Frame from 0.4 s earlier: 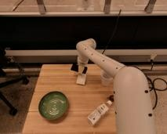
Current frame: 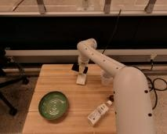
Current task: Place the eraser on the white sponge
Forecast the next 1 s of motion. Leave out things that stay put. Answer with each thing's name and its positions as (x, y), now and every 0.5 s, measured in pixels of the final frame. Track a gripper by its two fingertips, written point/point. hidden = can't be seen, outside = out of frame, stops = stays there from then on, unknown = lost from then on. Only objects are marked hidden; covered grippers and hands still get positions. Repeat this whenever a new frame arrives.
black eraser: (80, 69) (80, 71) (81, 73)
robot's right gripper: (81, 70)/(81, 69) (81, 72)/(81, 71) (82, 78)/(82, 70)

